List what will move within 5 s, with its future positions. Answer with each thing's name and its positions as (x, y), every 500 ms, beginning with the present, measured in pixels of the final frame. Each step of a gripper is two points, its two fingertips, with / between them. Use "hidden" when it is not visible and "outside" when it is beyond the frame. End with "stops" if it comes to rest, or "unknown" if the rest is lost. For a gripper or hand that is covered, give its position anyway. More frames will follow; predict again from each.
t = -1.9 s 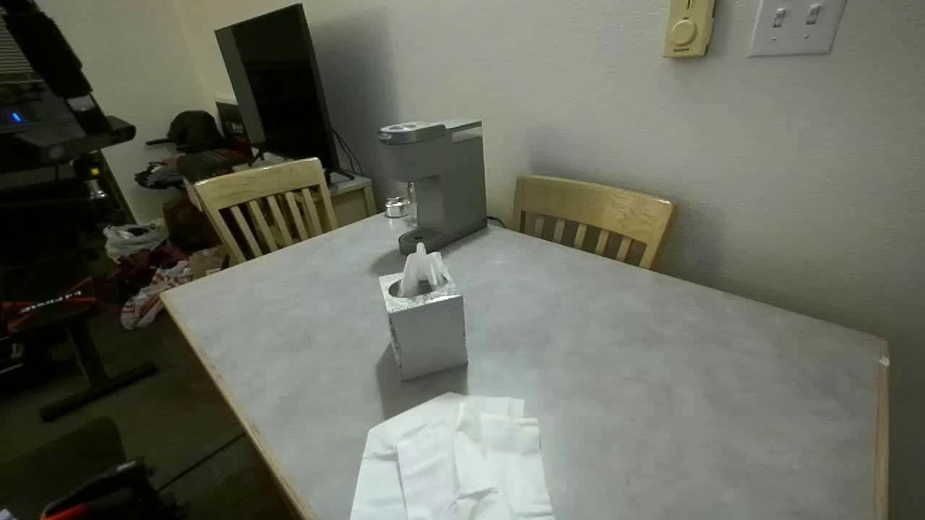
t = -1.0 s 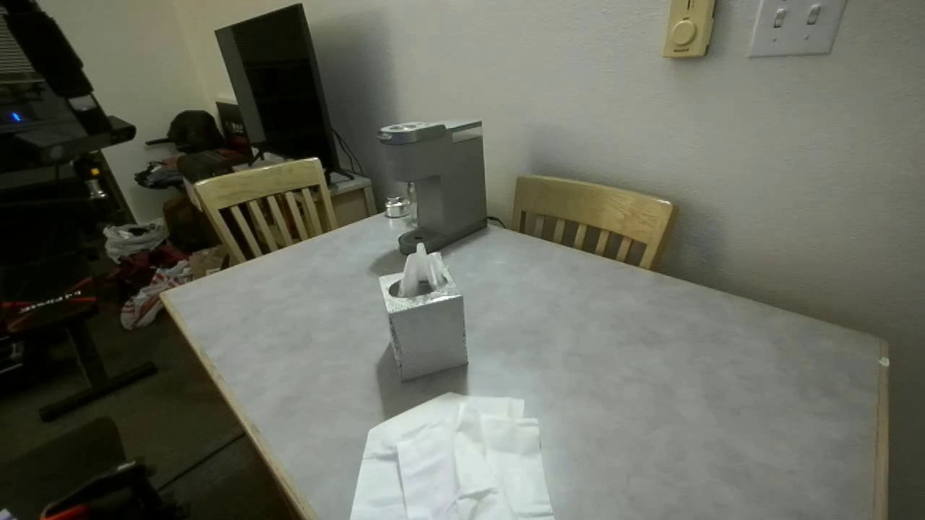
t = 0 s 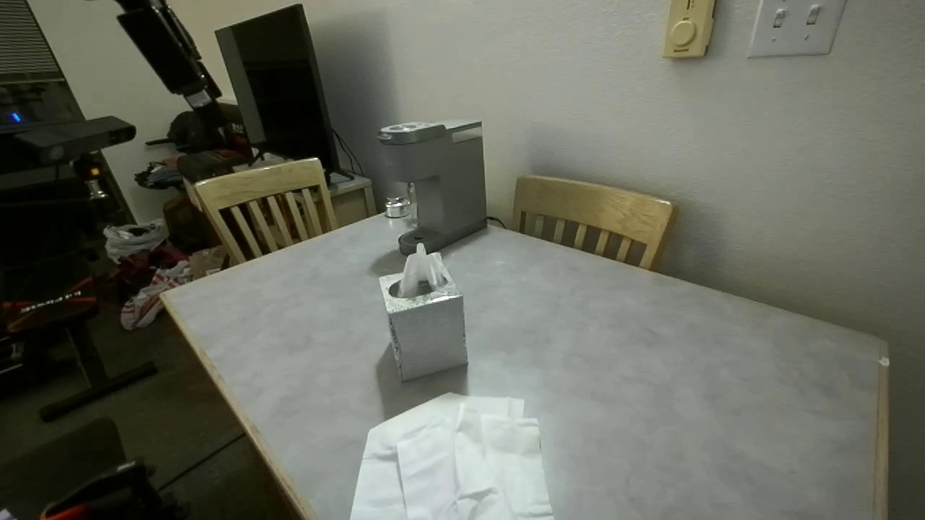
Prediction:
gripper: (222, 120)/(214, 95) (253, 135)/(246, 107) (260, 139)/(253, 109) (327, 167)/(314, 135) (374, 175)/(352, 147) (423, 200)/(400, 175) (426, 209)/(403, 183) (418, 263)/(397, 234) (409, 274)/(381, 242) (419, 284)/(384, 258) (420, 285)/(390, 265)

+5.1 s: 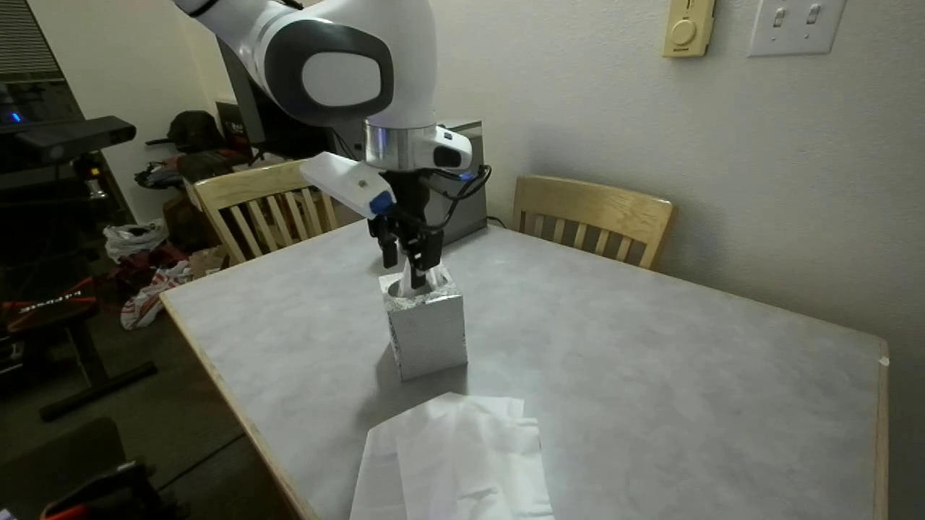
white tissue: (423, 274) (424, 270) (424, 266) (426, 259) (434, 215) (483, 186) (533, 223) (534, 323) (487, 415) (474, 449) (481, 457)
gripper: (419, 285)/(391, 267) (409, 282)/(401, 277) (398, 269)/(398, 269) (412, 221)/(412, 221) (439, 155)/(438, 155) (483, 123)/(483, 123) (535, 147)/(534, 147) (519, 255)/(518, 255) (473, 345)/(473, 344) (445, 426)/(445, 425) (447, 459)/(447, 459)

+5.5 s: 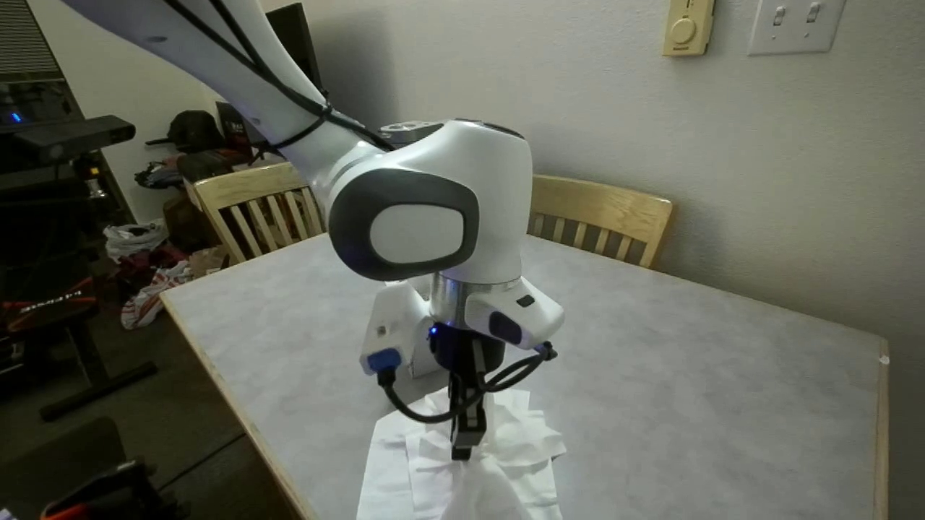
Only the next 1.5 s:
white tissue: (488, 464) (489, 452) stops
gripper: (460, 458)/(458, 445) (480, 410)/(470, 372) (475, 315)/(463, 276) (445, 259)/(434, 227)

